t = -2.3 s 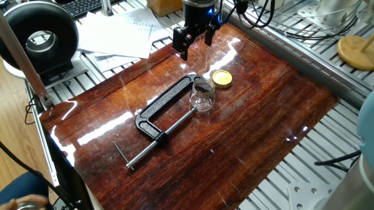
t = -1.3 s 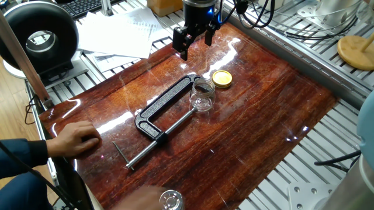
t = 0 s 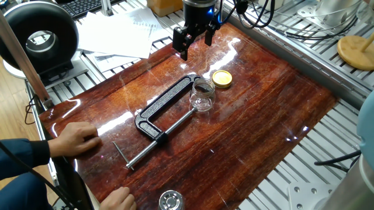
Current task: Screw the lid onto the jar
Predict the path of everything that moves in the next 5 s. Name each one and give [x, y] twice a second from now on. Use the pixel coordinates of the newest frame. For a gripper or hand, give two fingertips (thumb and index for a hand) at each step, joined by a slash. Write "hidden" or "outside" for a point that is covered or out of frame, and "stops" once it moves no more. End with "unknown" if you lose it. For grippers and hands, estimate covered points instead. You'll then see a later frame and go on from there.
hand on the left: [99, 139]/[96, 136] [100, 139]/[96, 136] [99, 139]/[95, 135] [86, 139]/[88, 131] [76, 139]/[82, 128] outside outside outside outside outside [15, 184]/[18, 166]
hand on the right: [119, 194]/[128, 190] [118, 194]/[128, 190] [143, 193]/[169, 192] [103, 176]/[130, 174] [67, 163]/[93, 160] outside outside outside outside outside outside
gripper: [185, 58]/[207, 45] [185, 58]/[207, 45] [185, 58]/[207, 45] [200, 60]/[200, 59] [203, 62]/[203, 62] [208, 64]/[208, 64] [210, 63]/[210, 63] [210, 61]/[211, 61] [210, 57]/[210, 57] [211, 50]/[211, 50] [212, 46]/[212, 45]

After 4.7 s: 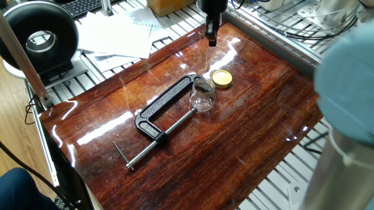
hand on the left: outside [15, 184]/[18, 166] [51, 198]/[59, 187] [85, 148]/[90, 139] [100, 130]/[101, 125] [101, 129]/[102, 126] [99, 130]/[100, 127] [100, 130]/[99, 126] [100, 130]/[99, 126] [98, 129]/[97, 125] [93, 130]/[95, 127]
hand on the right: outside outside outside [143, 199]/[161, 192] [151, 196]/[181, 185] [126, 175]/[149, 182] outside [123, 191]/[132, 187] stops
gripper: [212, 45]/[212, 45] [212, 48]/[212, 47] [218, 48]/[218, 48] [215, 50]/[215, 49] [215, 53]/[214, 53] [215, 54]/[215, 54] [219, 51]/[219, 51] [216, 45]/[216, 45] [215, 39]/[215, 39] stops

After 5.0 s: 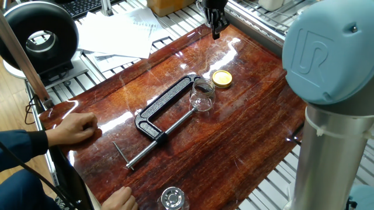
hand on the right: [122, 191]/[130, 188] [122, 191]/[130, 188] [122, 191]/[130, 188] [122, 191]/[130, 188] [67, 137]/[95, 130] [47, 114]/[80, 102] [68, 117]/[91, 99] [74, 117]/[98, 97] [64, 115]/[95, 98] [38, 123]/[68, 105] [7, 152]/[16, 127]
gripper: [215, 38]/[215, 38] [213, 40]/[213, 39] [218, 51]/[213, 45] [222, 64]/[215, 57] [228, 77]/[216, 67] [227, 79]/[213, 69] [231, 80]/[214, 69] [231, 82]/[213, 70] [230, 83]/[212, 71] stops

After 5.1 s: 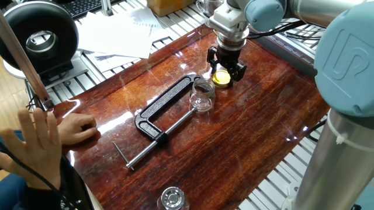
yellow jar lid: [222, 79] [222, 79] [223, 75] [223, 67] [219, 65] [209, 69] [205, 74] [204, 72] [203, 72] [202, 80] [203, 83]
hand on the right: [1, 157]/[6, 132] [1, 154]/[14, 132] [4, 157]/[22, 135] [35, 157]/[55, 135] [85, 143]/[110, 134] [97, 162]/[113, 150] [125, 189]/[133, 182] stops
gripper: [230, 84]/[214, 73] [229, 85]/[216, 76] [224, 78]/[224, 78] [225, 70]/[225, 69] [219, 66]/[219, 66] [209, 74]/[209, 74] [206, 78]/[206, 78] [205, 74]/[205, 74] [204, 74]/[204, 74] [202, 82]/[202, 82] [205, 87]/[205, 87]

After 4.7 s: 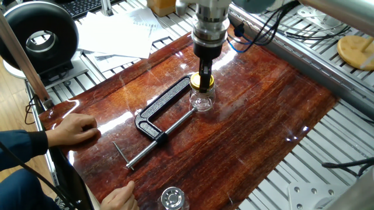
hand on the left: [97, 130]/[95, 126] [97, 130]/[95, 126] [97, 130]/[95, 126] [97, 130]/[95, 126] [97, 130]/[95, 126] [97, 130]/[95, 126] [113, 121]/[119, 112] [144, 111]/[149, 101] [158, 110]/[161, 98] stops
hand on the right: [124, 190]/[131, 182] [124, 190]/[131, 182] [124, 190]/[131, 182] [124, 190]/[131, 182] [124, 190]/[131, 182] [127, 180]/[141, 175] [155, 138]/[172, 134] [164, 127]/[179, 123] stops
gripper: [203, 84]/[203, 84] [206, 88]/[206, 88] [206, 89]/[206, 89] [207, 89]/[207, 89] [209, 89]/[209, 88] [208, 93]/[207, 85] [206, 91]/[205, 83] [206, 92]/[205, 83] [206, 93]/[204, 82] stops

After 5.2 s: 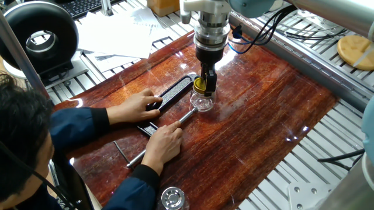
hand on the left: [159, 113]/[162, 100] [159, 113]/[162, 100] [159, 113]/[162, 100] [160, 113]/[162, 100] [160, 113]/[162, 100] [162, 112]/[164, 99] [173, 107]/[174, 93] [184, 102]/[185, 86] [193, 98]/[193, 82] stops
hand on the right: [165, 127]/[179, 123] [165, 127]/[179, 123] [165, 127]/[179, 123] [165, 127]/[179, 122] [165, 127]/[179, 122] [167, 125]/[181, 120] [176, 116]/[192, 113] [185, 107]/[203, 105] [192, 100]/[212, 99] stops

